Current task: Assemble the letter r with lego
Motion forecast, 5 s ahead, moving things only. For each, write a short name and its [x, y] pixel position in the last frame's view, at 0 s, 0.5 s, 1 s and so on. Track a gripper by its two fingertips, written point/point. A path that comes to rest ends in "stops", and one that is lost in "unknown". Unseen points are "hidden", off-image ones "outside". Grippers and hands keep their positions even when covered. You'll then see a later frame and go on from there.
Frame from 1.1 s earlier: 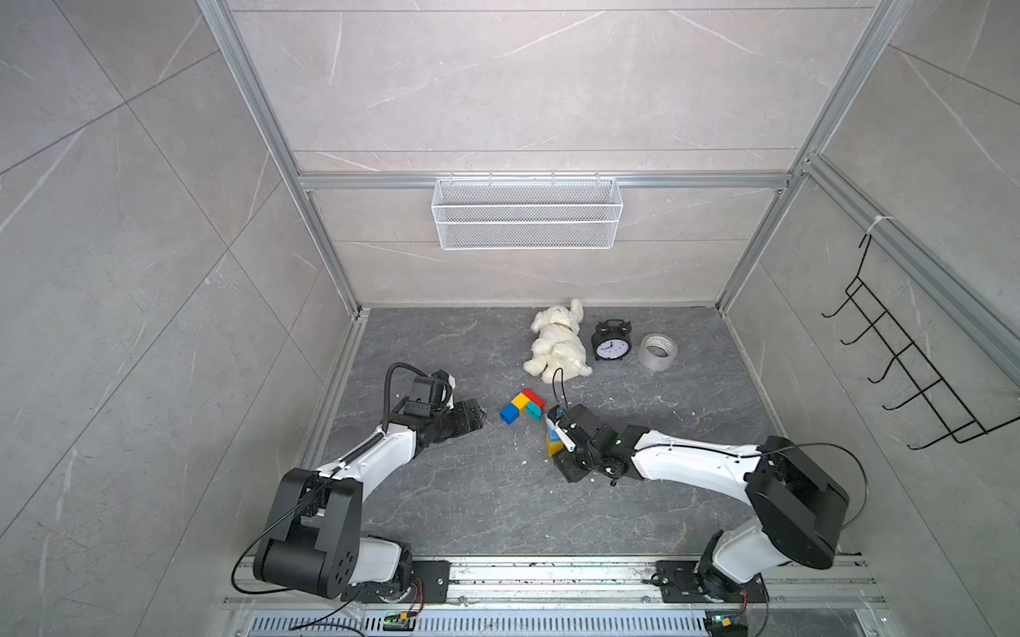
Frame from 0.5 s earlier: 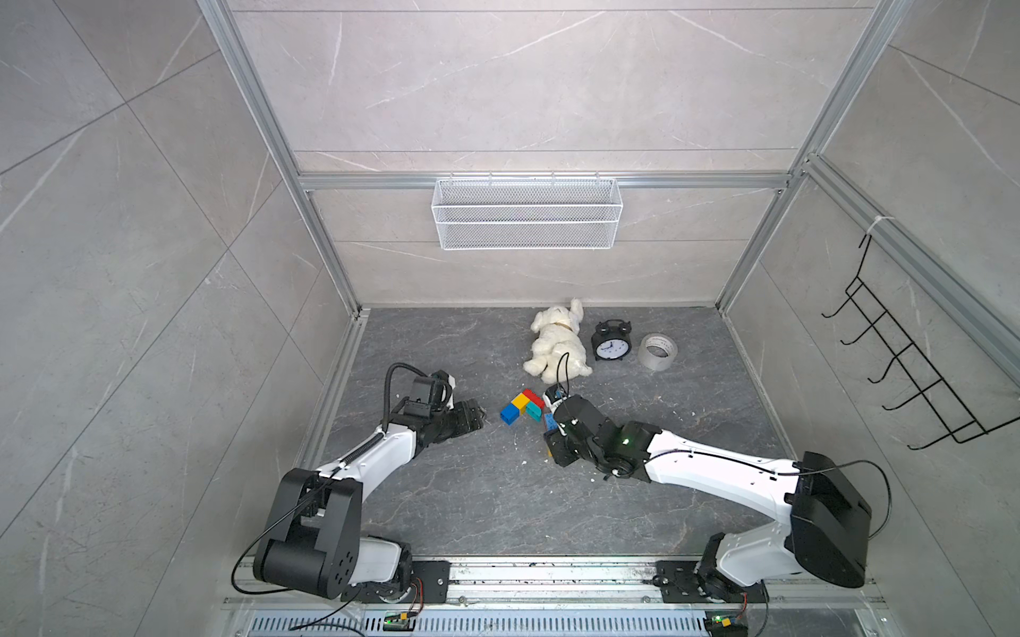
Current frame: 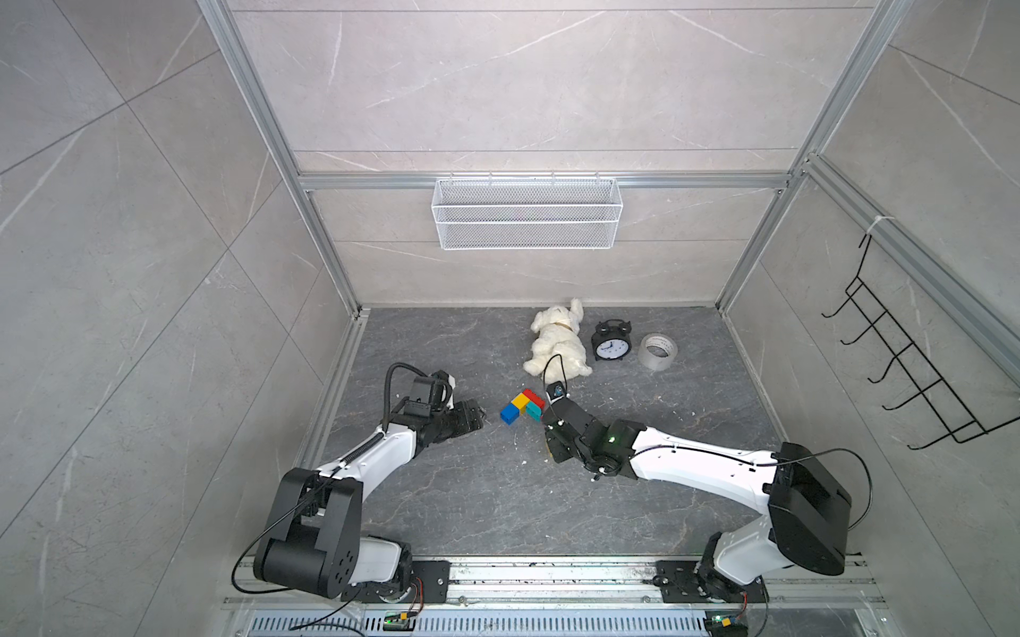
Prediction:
yellow, light blue and red lego assembly: [555, 438] [554, 437] [553, 437] [560, 428] [568, 420] stops
robot's left gripper: [461, 423]/[486, 415] [461, 424]/[486, 415] [461, 424]/[486, 415] [460, 426]/[486, 417] [460, 426]/[486, 417] [460, 425]/[486, 416] [422, 392]/[459, 383] [387, 401]/[425, 397] stops
robot's right gripper: [550, 432]/[566, 425] [546, 433]/[561, 426] [547, 435]/[562, 428] [556, 421]/[569, 416] [564, 419]/[583, 414] [580, 411]/[602, 406] [600, 394]/[630, 390] [637, 388]/[679, 388] [644, 400]/[684, 399] [647, 392]/[687, 392] [647, 389]/[685, 389]

